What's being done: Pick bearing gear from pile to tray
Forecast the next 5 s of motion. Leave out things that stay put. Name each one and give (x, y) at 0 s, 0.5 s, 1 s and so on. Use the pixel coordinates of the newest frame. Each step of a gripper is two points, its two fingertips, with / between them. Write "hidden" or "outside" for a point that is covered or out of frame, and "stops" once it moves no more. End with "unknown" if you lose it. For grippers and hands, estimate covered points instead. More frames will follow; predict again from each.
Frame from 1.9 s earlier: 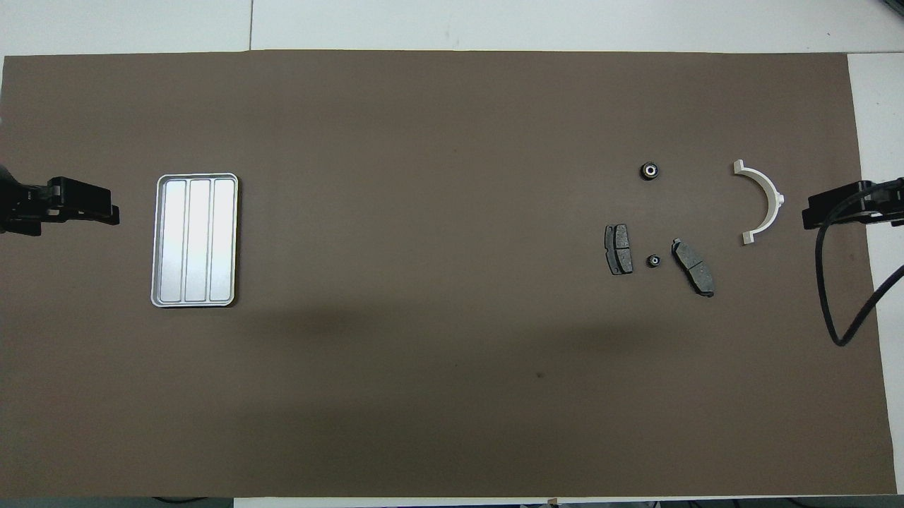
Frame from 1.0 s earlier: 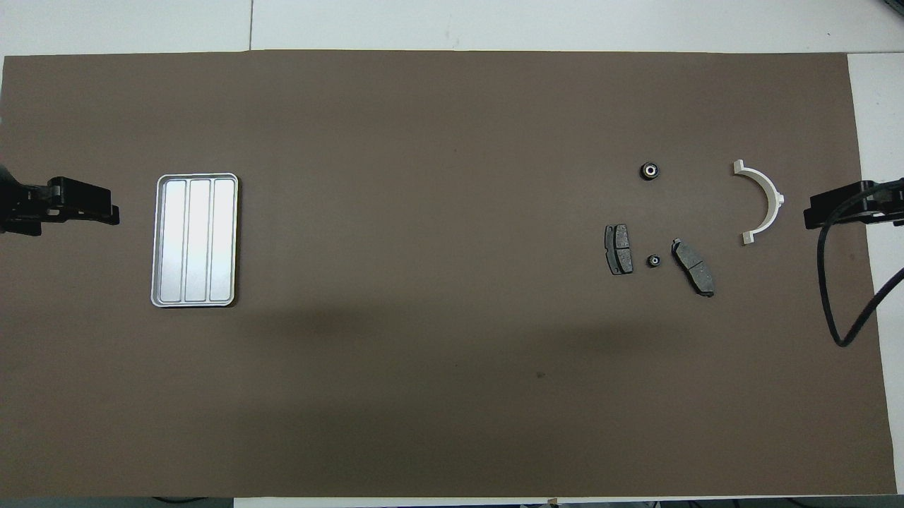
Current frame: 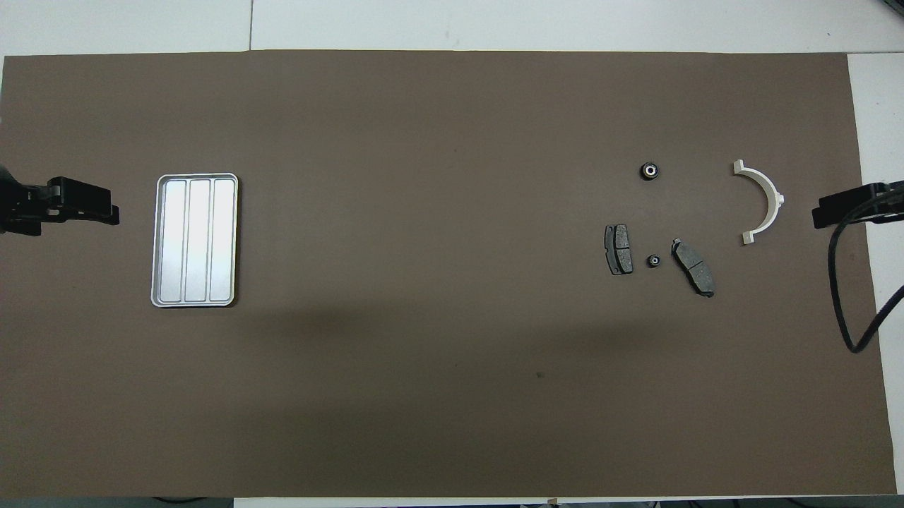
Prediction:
robot's right gripper: (886, 216)/(809, 222) (840, 224)/(767, 233) (782, 227)/(718, 236) (731, 224)/(672, 231) (698, 218)/(654, 222) (672, 216)/(635, 220) (660, 230)/(624, 233) (661, 247)/(621, 250) (659, 252)/(620, 256) (663, 253)/(623, 256) (668, 252)/(632, 255)

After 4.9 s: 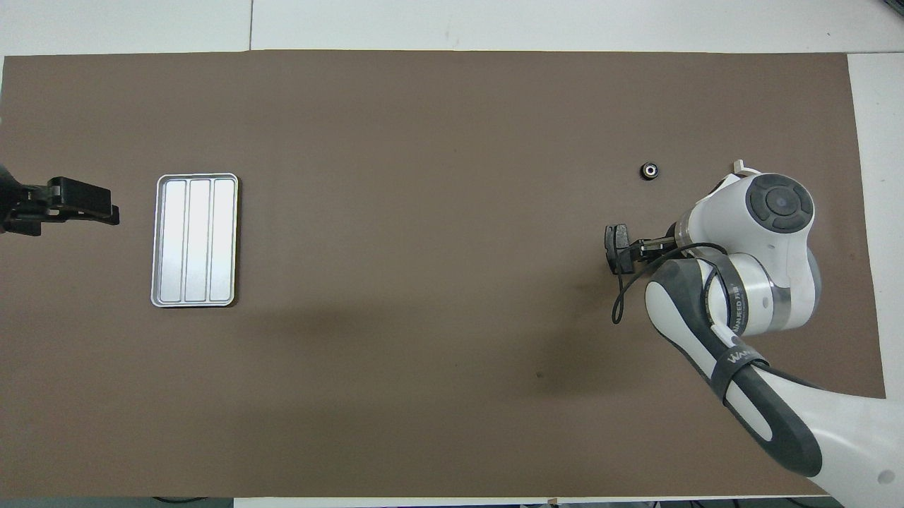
robot's right gripper: (670, 253)/(631, 255) (663, 253)/(631, 256) (661, 253)/(631, 255) (659, 253)/(631, 255) (653, 253)/(634, 254) (649, 253)/(638, 254) (649, 256)/(638, 257) (653, 251)/(641, 253) (607, 247)/(594, 247) (546, 256)/(534, 254) (478, 254)/(466, 250)

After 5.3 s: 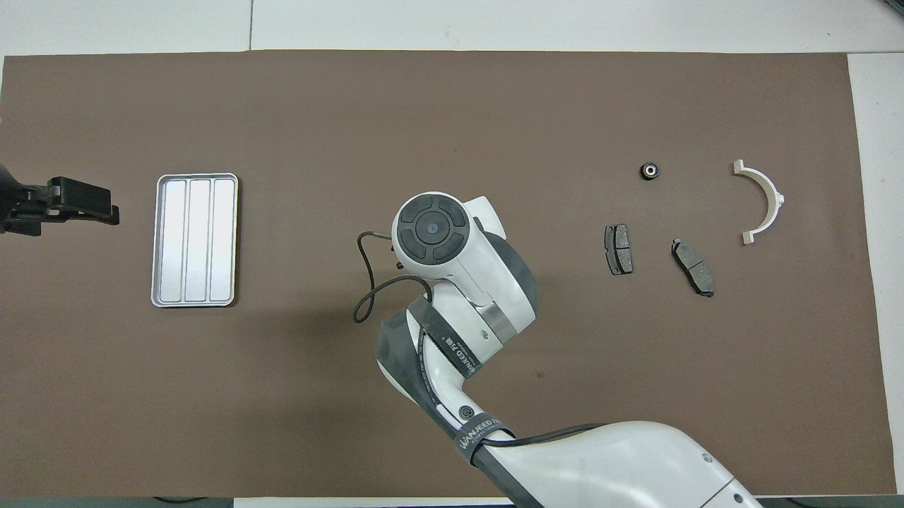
robot's left gripper: (110, 215)/(33, 226) (110, 215)/(33, 226) (110, 215)/(33, 226) (110, 215)/(33, 226) (110, 215)/(34, 226) (112, 213)/(37, 235) (194, 223)/(125, 253) (318, 234)/(267, 265) (418, 242)/(379, 272) (421, 251)/(384, 278) (417, 260)/(384, 283)
robot's right gripper: (440, 261)/(429, 257) (423, 266)/(412, 262) (412, 277)/(402, 273) (412, 277)/(401, 273) (429, 282)/(398, 270) (449, 263)/(403, 243) (526, 195)/(476, 188) (594, 160)/(544, 164) (645, 146)/(597, 156) (650, 151)/(605, 162) (662, 155)/(616, 165)

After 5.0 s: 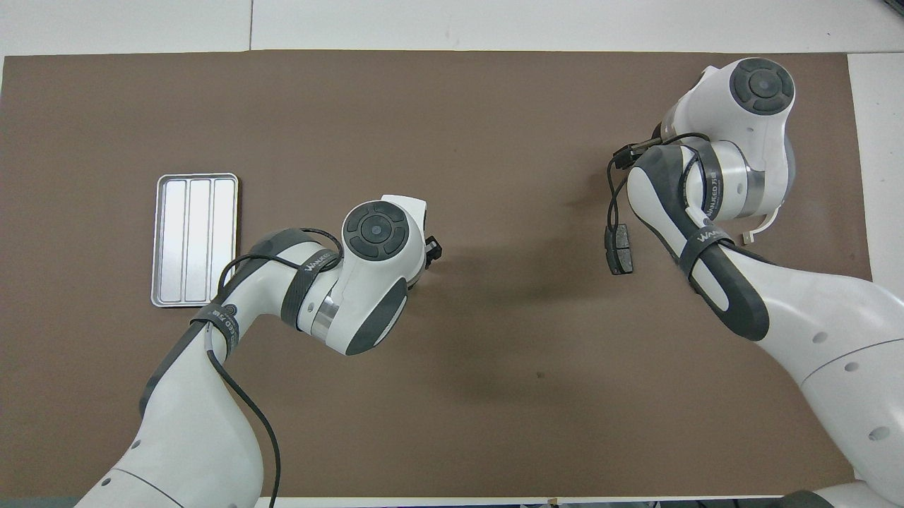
small black bearing gear: hidden hidden hidden hidden hidden (172, 258) (179, 266) (186, 271) (194, 275) stops
robot's left gripper: (417, 260)/(384, 283) (414, 263)/(387, 282) (411, 266)/(391, 281) (405, 270)/(395, 277) (307, 247)/(295, 253) (163, 249)/(150, 254) (176, 257)/(164, 261) (181, 264)/(169, 268) (191, 264)/(180, 269) (202, 251)/(165, 267) (189, 222)/(138, 242)
robot's right gripper: (661, 154)/(616, 165) (659, 162)/(618, 169) (659, 163)/(618, 171) (661, 166)/(625, 172) (658, 168)/(627, 173) (650, 169)/(633, 172) (649, 170)/(632, 173) (604, 176)/(586, 176) (516, 204)/(499, 200) (436, 255)/(418, 251) (427, 273)/(410, 269)

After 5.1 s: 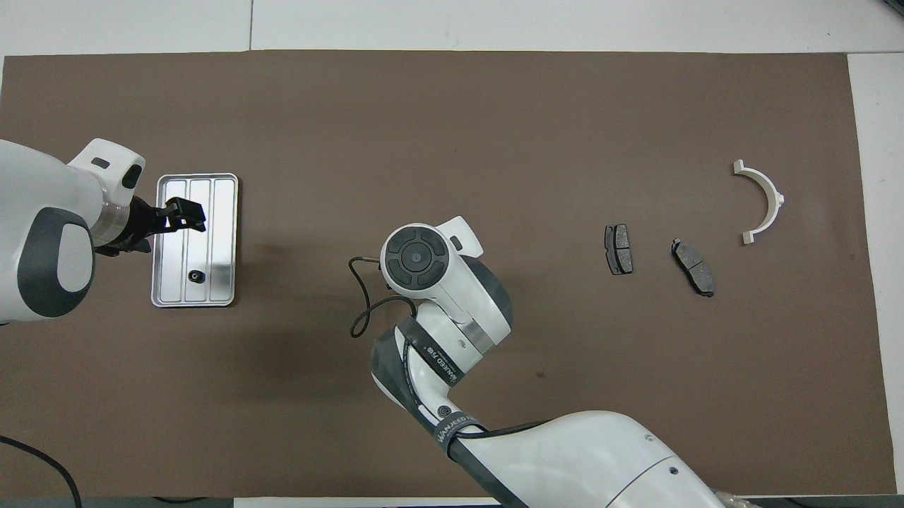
robot's left gripper: (191, 222)/(140, 242) (207, 221)/(156, 242) (266, 222)/(218, 248) (312, 221)/(268, 252) (413, 234)/(377, 269) (439, 258)/(405, 287) (432, 251)/(401, 280) (427, 253)/(404, 275) (427, 255)/(405, 276) (423, 262)/(410, 274) (354, 234)/(339, 247)
robot's right gripper: (428, 273)/(410, 269) (436, 273)/(407, 266) (449, 264)/(399, 251) (514, 197)/(459, 187) (661, 140)/(601, 144) (750, 133)/(684, 134) (807, 152)/(736, 151) (859, 178)/(784, 178) (863, 202)/(786, 205) (857, 210)/(781, 214) (857, 211)/(781, 214)

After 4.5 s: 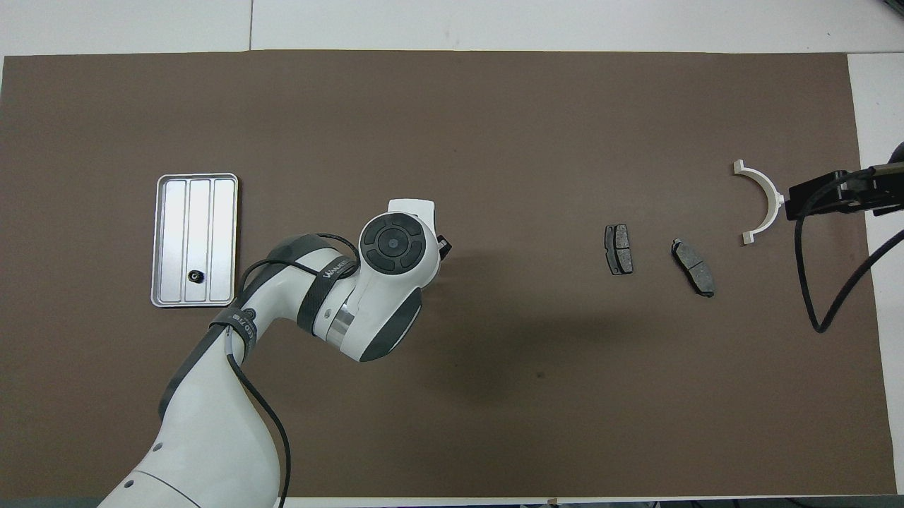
larger black bearing gear: hidden hidden (174, 217) (184, 216) (194, 218) stops
robot's left gripper: (422, 263)/(409, 275) (337, 231)/(322, 243) (187, 211)/(168, 220) (183, 202)/(166, 211) (193, 207)/(177, 216) (200, 209)/(177, 221) (172, 189)/(121, 216) (112, 217)/(47, 249) (104, 241)/(34, 272) (97, 237)/(27, 261) (99, 231)/(28, 254)

